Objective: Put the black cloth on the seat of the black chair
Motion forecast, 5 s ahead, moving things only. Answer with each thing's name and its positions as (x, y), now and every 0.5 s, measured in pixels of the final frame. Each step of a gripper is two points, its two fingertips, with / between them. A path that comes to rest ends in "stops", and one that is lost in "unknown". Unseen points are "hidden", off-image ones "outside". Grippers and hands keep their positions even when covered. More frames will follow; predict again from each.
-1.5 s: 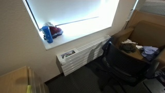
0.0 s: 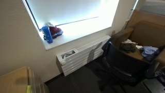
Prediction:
gripper: outside (161, 32)/(151, 33) (155, 33)/(146, 32) (155, 37)/(147, 36) (150, 38)/(143, 38) (149, 38)/(141, 38) (147, 44)/(139, 44) (148, 47)/(141, 48) (142, 45)/(136, 45) (139, 48)/(133, 47) (140, 47)/(134, 45)

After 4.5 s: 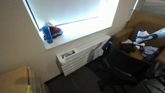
gripper: (140, 48)/(133, 47) (140, 47)/(134, 45) (140, 50)/(134, 49) (138, 51)/(132, 50) (138, 50)/(132, 48) (139, 50)/(133, 48) (137, 48)/(132, 47) (138, 48)/(132, 46) (138, 50)/(132, 49) (138, 52)/(132, 50) (136, 50)/(131, 48)

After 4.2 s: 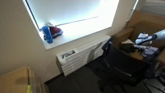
black cloth: (128, 48) (128, 48) (128, 48) (128, 48) (127, 48) (128, 48) (129, 49) (130, 51) (135, 57) hidden hidden
gripper: (138, 52)/(132, 50) (137, 50)/(131, 49) (136, 50)/(132, 49) (135, 50)/(134, 50) (133, 50)/(132, 50) (134, 43)/(134, 43) (137, 42)/(136, 42) (136, 44)/(136, 44) (142, 54)/(141, 54) (143, 60)/(143, 60) (133, 58)/(133, 58)

